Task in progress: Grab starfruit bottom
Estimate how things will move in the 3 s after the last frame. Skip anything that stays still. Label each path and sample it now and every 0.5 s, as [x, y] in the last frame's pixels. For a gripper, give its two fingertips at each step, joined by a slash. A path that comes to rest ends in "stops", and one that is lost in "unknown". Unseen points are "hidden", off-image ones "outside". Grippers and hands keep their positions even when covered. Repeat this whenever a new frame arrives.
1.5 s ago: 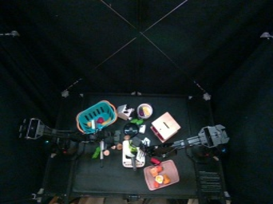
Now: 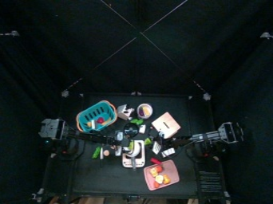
left gripper: [131, 140]/[129, 150] [131, 142]/[130, 151] [132, 143]/[130, 152] [132, 144]/[131, 152] stops

